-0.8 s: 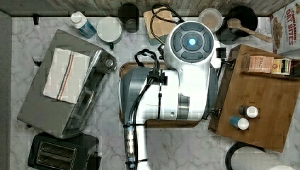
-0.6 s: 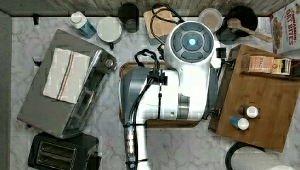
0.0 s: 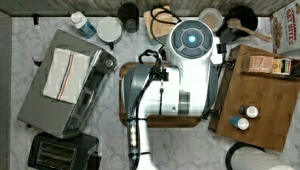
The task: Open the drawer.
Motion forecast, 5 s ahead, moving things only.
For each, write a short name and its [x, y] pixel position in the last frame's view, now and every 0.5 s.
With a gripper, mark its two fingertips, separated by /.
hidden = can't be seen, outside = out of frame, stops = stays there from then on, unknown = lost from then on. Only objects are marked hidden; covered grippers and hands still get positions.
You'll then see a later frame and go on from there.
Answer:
gripper: [191, 73]/[170, 57] [209, 61]/[187, 50] [227, 65]/[206, 55] [239, 72]/[218, 63] [235, 77]/[215, 68] [228, 75]/[208, 67] [227, 73]/[208, 65] [222, 77]/[204, 68] [220, 80]/[202, 72] [221, 84]/[204, 75] [219, 83]/[202, 74]

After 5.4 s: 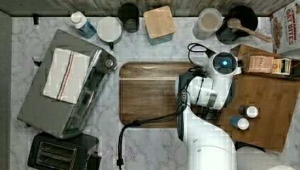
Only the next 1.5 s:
wooden drawer with black handle: [245, 96] [233, 92] [210, 85] [207, 85]
gripper: [217, 82]/[200, 73] [200, 77]/[184, 67] [175, 70]/[159, 63] [174, 70]/[157, 62]

